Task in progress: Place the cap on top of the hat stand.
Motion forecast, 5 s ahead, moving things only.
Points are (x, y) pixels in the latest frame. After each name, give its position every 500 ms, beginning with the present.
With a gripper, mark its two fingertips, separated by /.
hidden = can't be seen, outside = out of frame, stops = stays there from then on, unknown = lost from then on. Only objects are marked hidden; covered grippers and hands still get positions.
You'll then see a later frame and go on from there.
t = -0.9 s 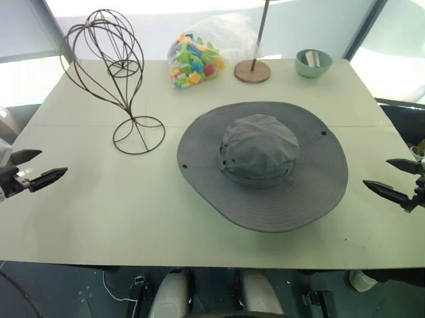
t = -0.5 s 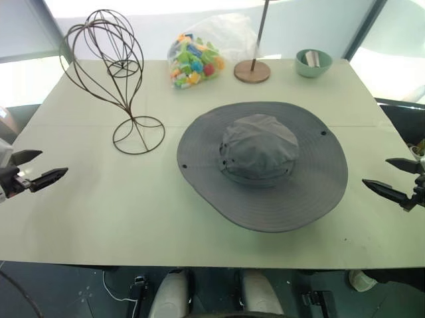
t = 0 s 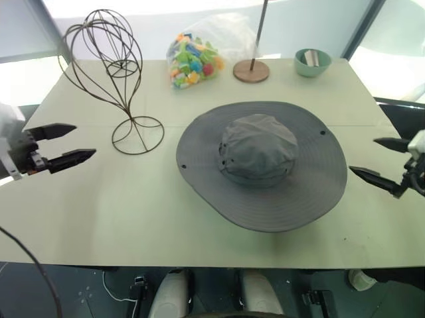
gray wide-brimmed hat: (262, 164) (262, 164) (262, 164) (256, 159) (253, 134) (254, 56) (216, 12) (111, 6) (85, 18) (58, 30) (54, 49)
left gripper: (77, 127)/(96, 150) (129, 146)/(134, 177) (152, 150)/(152, 184) (152, 148)/(154, 181) (147, 140)/(152, 172) (112, 114)/(127, 142) (60, 94)/(84, 119) outside outside outside outside
right gripper: (373, 140)/(349, 166) (326, 188)/(319, 226) (289, 196)/(282, 234) (285, 180)/(274, 209) (279, 173)/(278, 176) (282, 90)/(284, 88) (226, 7)/(228, 6) (98, 14)/(100, 17) (99, 29)/(100, 32) (99, 44)/(100, 48) (101, 61)/(103, 65)

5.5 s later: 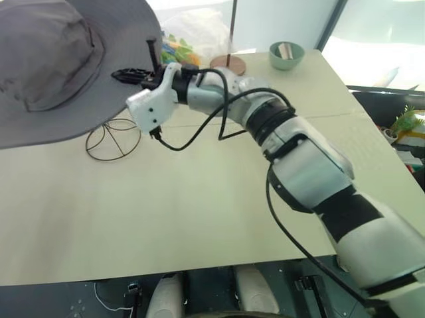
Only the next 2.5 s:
gray wide-brimmed hat: (56, 65) (62, 64) (71, 72) (75, 74) (79, 73) (83, 72)
right gripper: (110, 74)/(112, 78) (116, 73)/(116, 77) (121, 81)/(121, 85) (116, 70)/(126, 101) (158, 74)/(169, 111) (242, 50)/(236, 97)

